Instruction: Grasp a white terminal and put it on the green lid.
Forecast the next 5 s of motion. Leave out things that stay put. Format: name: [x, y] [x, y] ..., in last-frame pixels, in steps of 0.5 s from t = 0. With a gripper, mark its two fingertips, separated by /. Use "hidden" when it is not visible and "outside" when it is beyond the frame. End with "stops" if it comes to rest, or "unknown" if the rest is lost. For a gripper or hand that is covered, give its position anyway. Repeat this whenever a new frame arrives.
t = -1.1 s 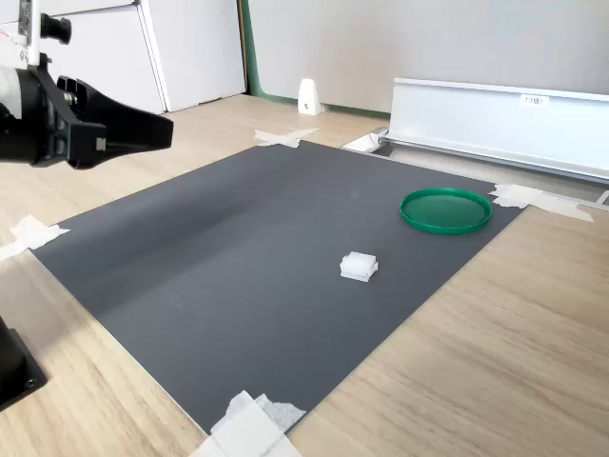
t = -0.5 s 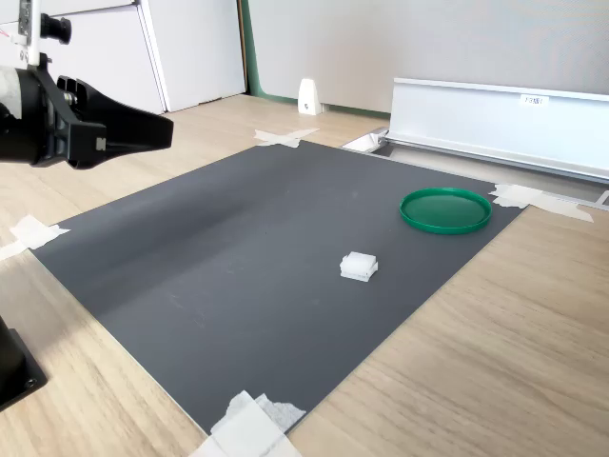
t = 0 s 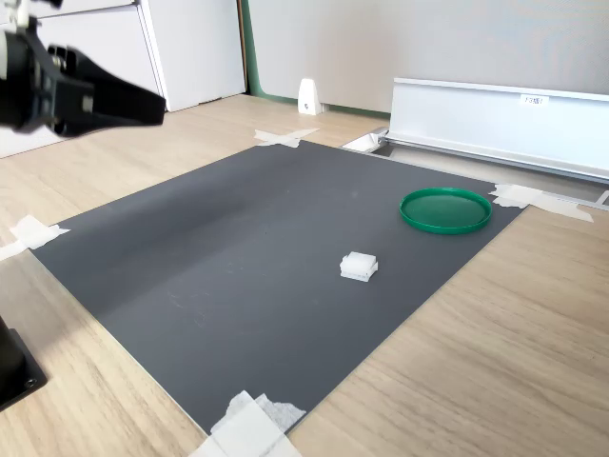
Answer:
black robot gripper: [162, 109]/[165, 112] [184, 17]/[191, 15] [187, 96]/[200, 92] [212, 129]/[226, 127] [262, 145]/[316, 147] [265, 160]/[362, 166] [295, 194]/[387, 198] [308, 239]/[394, 244] [307, 263]/[386, 267] [313, 265]/[391, 269] [320, 267]/[393, 271]

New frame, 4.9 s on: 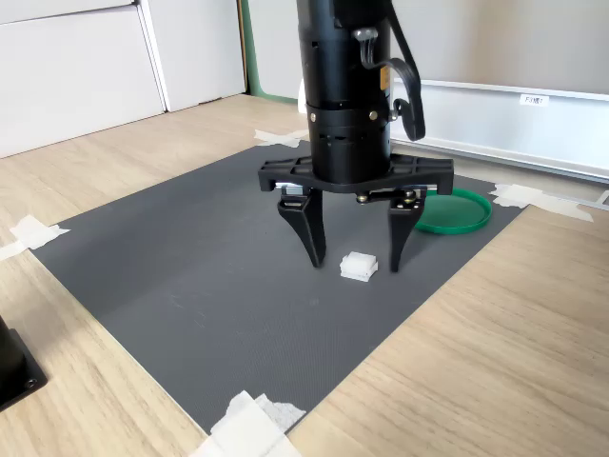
white terminal block: [359, 267] [359, 267] [365, 256] [397, 204] [429, 152] [436, 160] [436, 182] [437, 204] stops
black robot gripper: [318, 267]/[394, 271] [326, 267]/[388, 271] [340, 258]/[390, 261] [373, 210]/[421, 209] [407, 162]/[452, 158] [412, 167]/[462, 163] [409, 186]/[465, 182] [406, 205]/[469, 201] [341, 157]/[384, 155] [276, 109]/[300, 109] [211, 62]/[215, 64]

